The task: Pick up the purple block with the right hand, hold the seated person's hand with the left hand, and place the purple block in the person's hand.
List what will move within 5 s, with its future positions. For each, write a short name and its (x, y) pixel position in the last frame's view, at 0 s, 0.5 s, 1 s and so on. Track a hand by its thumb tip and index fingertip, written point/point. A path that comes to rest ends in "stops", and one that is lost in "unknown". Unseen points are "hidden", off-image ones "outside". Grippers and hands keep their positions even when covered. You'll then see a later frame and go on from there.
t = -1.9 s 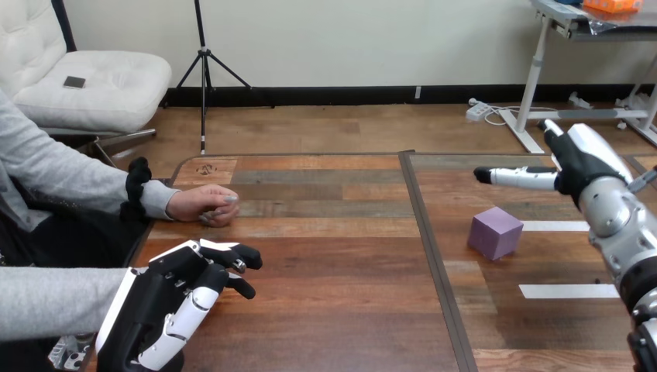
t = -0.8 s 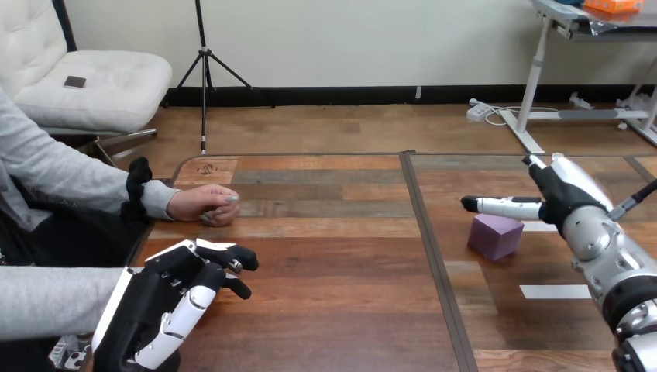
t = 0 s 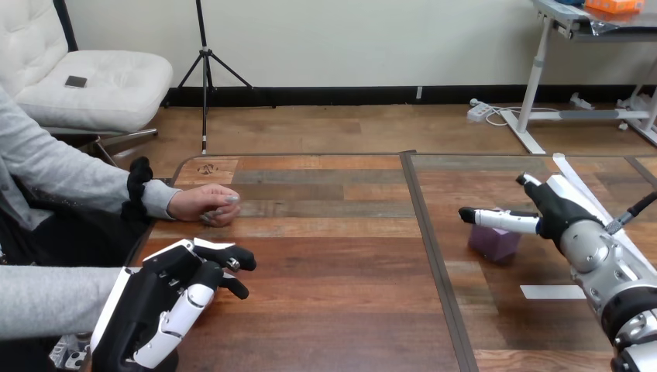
purple block: (496, 233) (496, 233) (497, 233) (490, 239) (482, 245) (477, 250) (476, 253) (475, 254) (475, 255) (475, 254) (471, 248)
left robot hand: (216, 266)/(251, 265) (212, 264)/(248, 265) (214, 265)/(250, 264) (211, 265)/(246, 266) (208, 266)/(242, 268) (208, 265)/(239, 270) (208, 262)/(234, 274) (207, 260)/(233, 274) stops
right robot hand: (460, 214)/(517, 179) (454, 218)/(510, 186) (445, 233)/(496, 198) (449, 246)/(488, 207) (453, 259)/(481, 216) (456, 270)/(476, 224) (458, 273)/(479, 228) (457, 274)/(480, 230) (456, 274)/(480, 230) (455, 274)/(480, 230) (451, 268)/(474, 224)

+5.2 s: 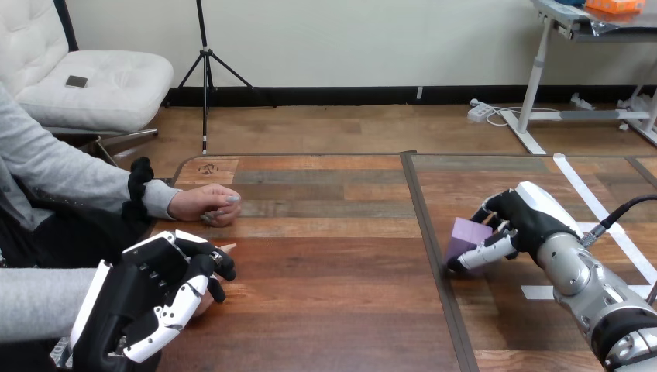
purple block: (468, 245) (462, 237) (460, 230) (466, 224) (476, 217) (479, 214) (479, 210) (478, 206) (479, 208) (479, 210) (480, 217)
left robot hand: (205, 258)/(229, 276) (185, 250)/(208, 271) (172, 239)/(196, 259) (169, 226)/(197, 240) (172, 231)/(204, 220) (191, 241)/(189, 181) (205, 258)/(187, 170) (218, 277)/(193, 178) (220, 262)/(197, 169) (223, 247)/(202, 161) (200, 221)/(203, 176)
right robot hand: (449, 264)/(471, 221) (442, 256)/(464, 212) (441, 250)/(462, 204) (446, 245)/(468, 199) (456, 238)/(478, 191) (459, 237)/(481, 188) (459, 234)/(482, 184) (458, 229)/(480, 180) (458, 231)/(481, 182) (459, 233)/(481, 184) (459, 241)/(482, 192)

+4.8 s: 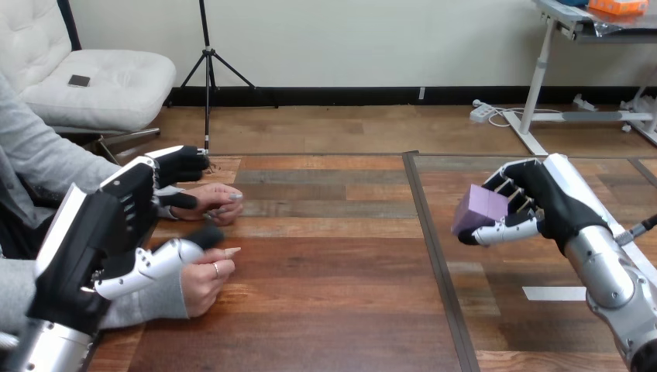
purple block: (479, 214) (480, 223) (480, 230) stops
left robot hand: (221, 233)/(206, 159) (170, 202)/(198, 201) (124, 178)/(186, 228) (97, 177)/(163, 196) (69, 176)/(139, 163) (56, 176)/(122, 136) (99, 183)/(134, 125) (141, 190)/(146, 114) (218, 241)/(190, 131) (233, 271)/(195, 153) (227, 283)/(192, 160)
right robot hand: (459, 237)/(481, 188) (459, 246)/(482, 197) (460, 253)/(482, 204) stops

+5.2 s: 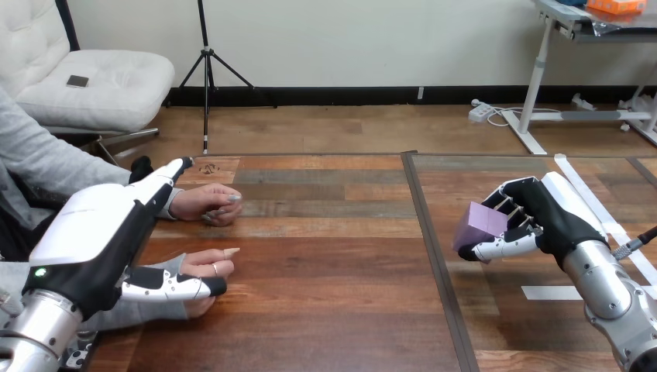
left robot hand: (225, 286)/(191, 161) (215, 304)/(189, 188) (210, 310)/(185, 199) (205, 314)/(181, 208) (200, 319)/(178, 216) (185, 323)/(174, 224) (176, 328)/(174, 231) (176, 324)/(182, 229) (181, 318)/(189, 228) (187, 313)/(191, 236) (185, 312)/(191, 245)
human hand on the right: (240, 250)/(231, 265) (243, 252)/(233, 268) (247, 255)/(236, 270) (251, 257)/(240, 272) (256, 261)/(244, 274) (260, 265)/(247, 278) (265, 267)/(250, 280) (267, 270)/(253, 282) (269, 272)/(254, 283) stops

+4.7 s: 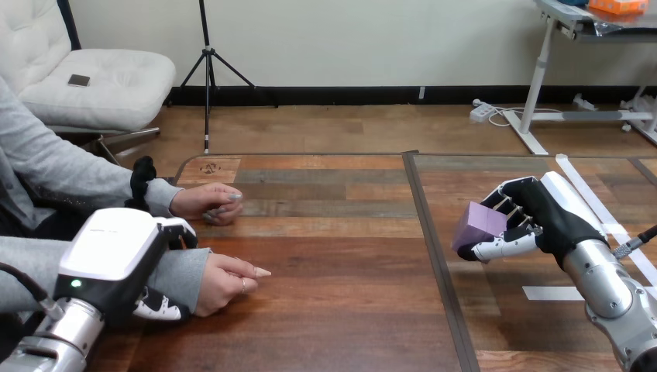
left robot hand: (189, 312)/(192, 244) (182, 312)/(190, 247) (175, 312)/(189, 250) (176, 313)/(188, 246) (178, 313)/(191, 240) (179, 313)/(190, 240) (181, 312)/(185, 241) (183, 311)/(181, 241) (186, 302)/(179, 235) (189, 288)/(174, 224) (193, 281)/(171, 219)
human hand on the right: (271, 273)/(256, 284) (273, 272)/(258, 284) (275, 272)/(260, 284) (280, 267)/(264, 280) (284, 259)/(269, 272) (285, 254)/(270, 267) (284, 253)/(269, 266) (283, 251)/(268, 265) (282, 244)/(269, 258) (280, 228)/(268, 244) (279, 220)/(268, 238)

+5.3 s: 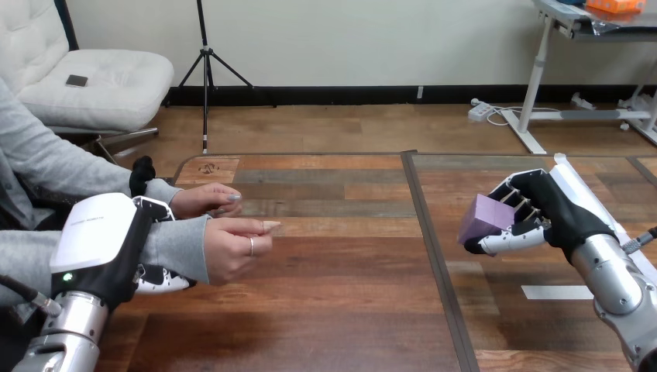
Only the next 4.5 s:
purple block: (486, 222) (470, 221) (437, 221) (419, 219) (410, 212) (394, 209) (370, 205) (345, 200) (322, 195) (309, 194)
left robot hand: (195, 283)/(172, 221) (200, 283)/(179, 223) (211, 280)/(190, 220) (220, 280)/(197, 222) (228, 279)/(207, 222) (237, 276)/(215, 218) (244, 273)/(223, 215) (252, 270)/(230, 212) (256, 267)/(233, 208) (257, 265)/(234, 207)
right robot hand: (465, 246)/(488, 196) (450, 244)/(471, 194) (418, 244)/(438, 193) (400, 244)/(421, 191) (390, 236)/(411, 184) (375, 234)/(393, 181) (352, 230)/(369, 176) (327, 229)/(342, 172) (305, 227)/(318, 166) (295, 227)/(304, 164)
human hand on the right: (280, 224)/(270, 244) (284, 222)/(294, 242) (291, 206)/(322, 258) (295, 198)/(325, 281) (302, 196)/(333, 286) (308, 194)/(345, 267) (313, 215)/(357, 245) (313, 216)/(357, 220) (304, 205)/(345, 198) (292, 200)/(335, 190)

